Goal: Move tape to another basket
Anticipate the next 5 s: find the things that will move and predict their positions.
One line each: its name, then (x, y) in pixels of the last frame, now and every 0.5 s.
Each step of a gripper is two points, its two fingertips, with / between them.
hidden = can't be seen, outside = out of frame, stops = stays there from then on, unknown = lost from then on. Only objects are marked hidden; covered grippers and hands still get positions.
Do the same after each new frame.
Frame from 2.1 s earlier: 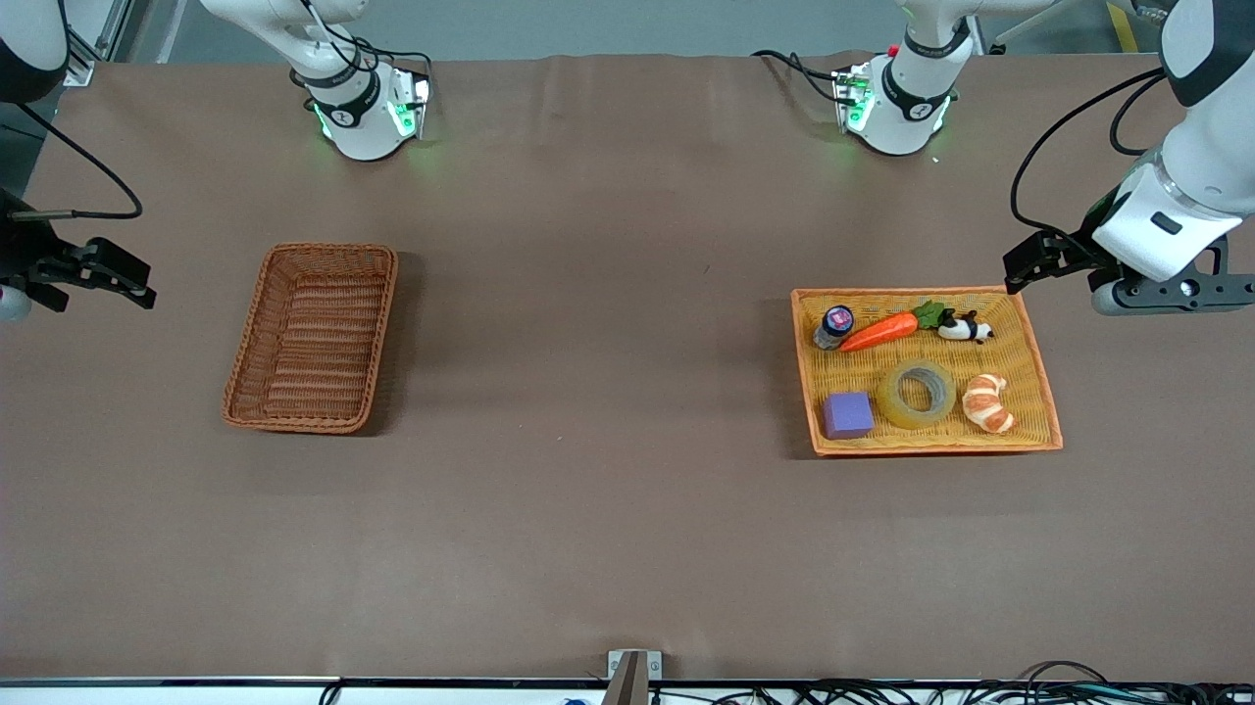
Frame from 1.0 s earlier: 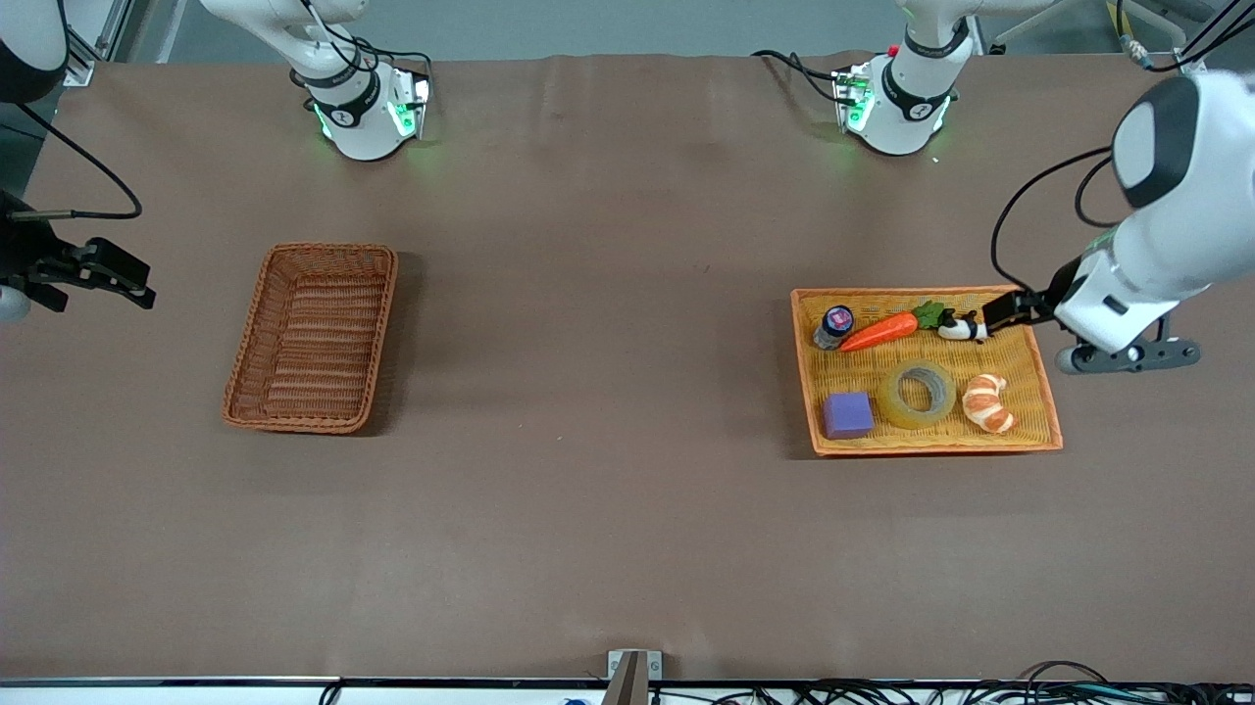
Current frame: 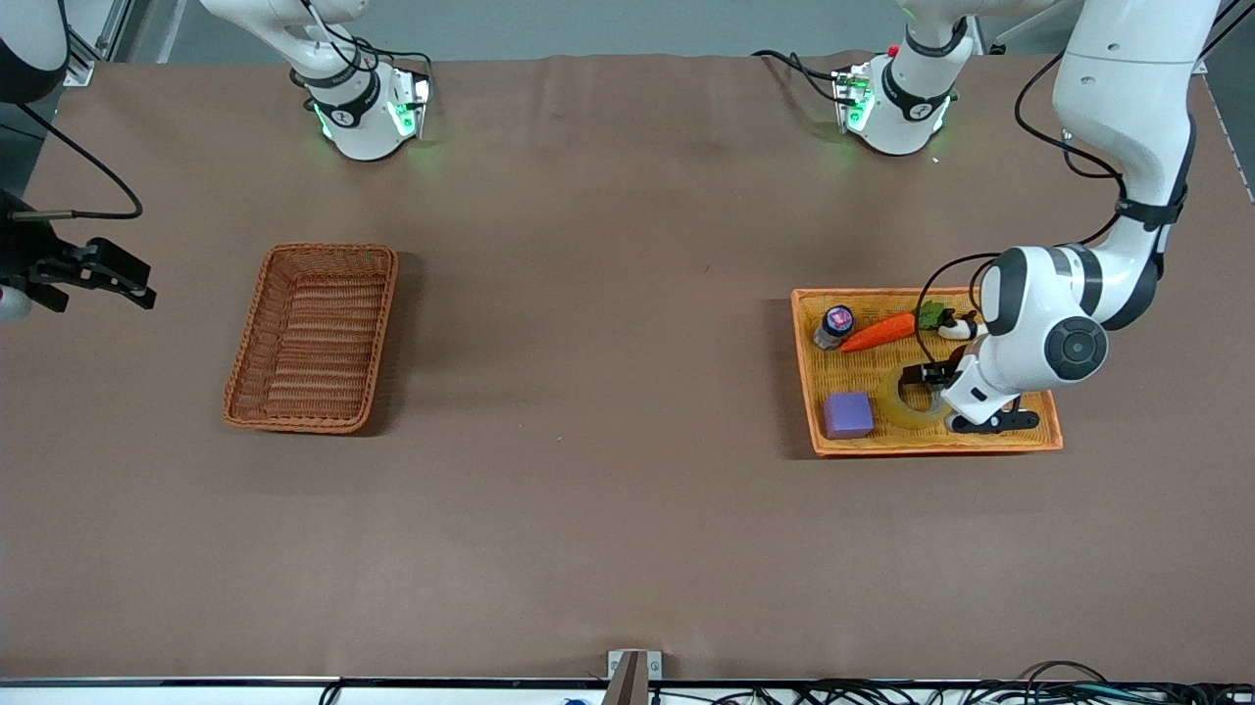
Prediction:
yellowish tape roll: (914, 394) (914, 394) (914, 394) (923, 397) (775, 366) (632, 340) (578, 335) hidden hidden (565, 341) (565, 341)
robot's left gripper: (912, 377)/(962, 373) (909, 388)/(949, 384) (922, 393)/(933, 391) (945, 396)/(958, 394) (790, 363)/(804, 364) (641, 344)/(654, 345) (591, 335)/(603, 337) (569, 341)/(595, 344) (598, 336)/(656, 337) (730, 357)/(796, 356) (865, 339)/(937, 338)
robot's right gripper: (68, 304)/(148, 301) (68, 304)/(148, 301) (69, 305)/(150, 302) (69, 305)/(149, 302) (73, 306)/(153, 303) (113, 313)/(189, 307) (211, 348)/(278, 338) (313, 361)/(371, 348) (423, 353)/(477, 346) (503, 337)/(553, 336) (523, 333)/(565, 332)

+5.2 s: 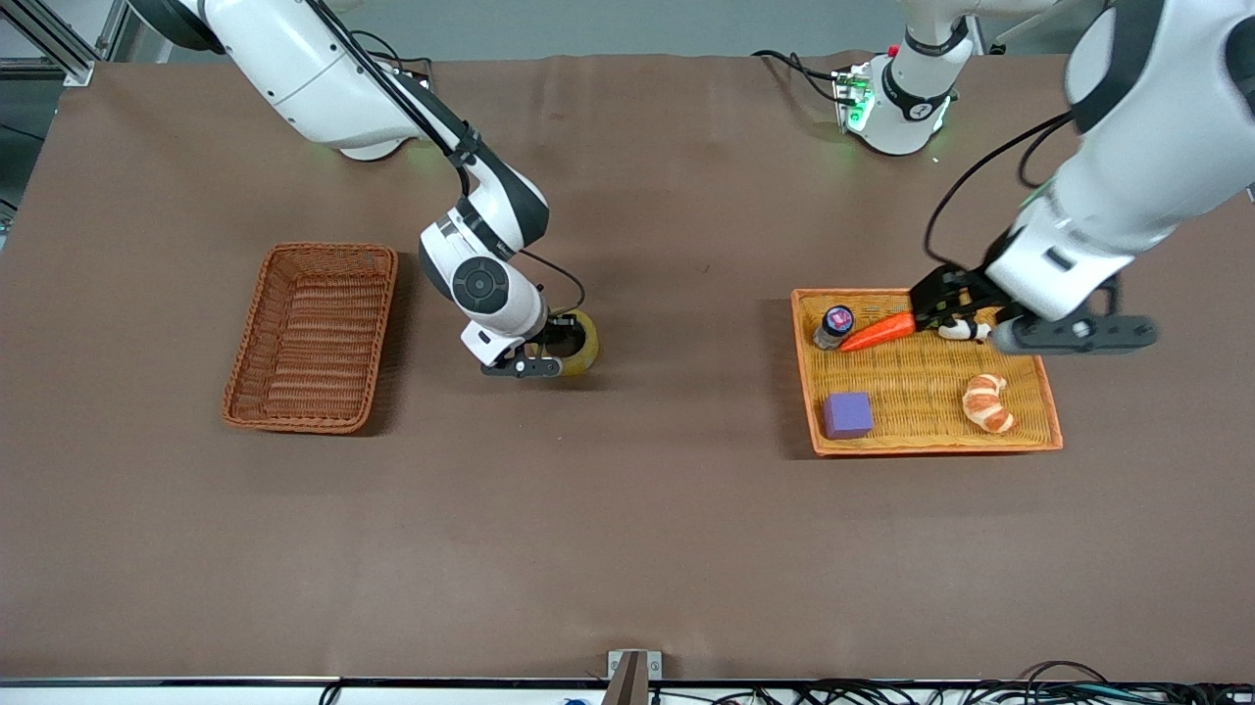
yellowish tape roll: (565, 341) (540, 343) (466, 340) (340, 330) (320, 327) stops
robot's left gripper: (914, 326)/(989, 326) (989, 300)/(1064, 295) (1020, 292)/(1097, 291) (1026, 290)/(1102, 289) (993, 289)/(1067, 286) (992, 289)/(1068, 291) (999, 290)/(1076, 292) stops
robot's right gripper: (526, 332)/(563, 332) (537, 333)/(548, 335) (417, 339)/(430, 339) (299, 333)/(311, 332) (286, 333)/(298, 331) (268, 337)/(302, 330) (169, 375)/(237, 361) (121, 346)/(199, 338) (84, 264)/(167, 267) (76, 271)/(154, 275) (76, 271)/(156, 273)

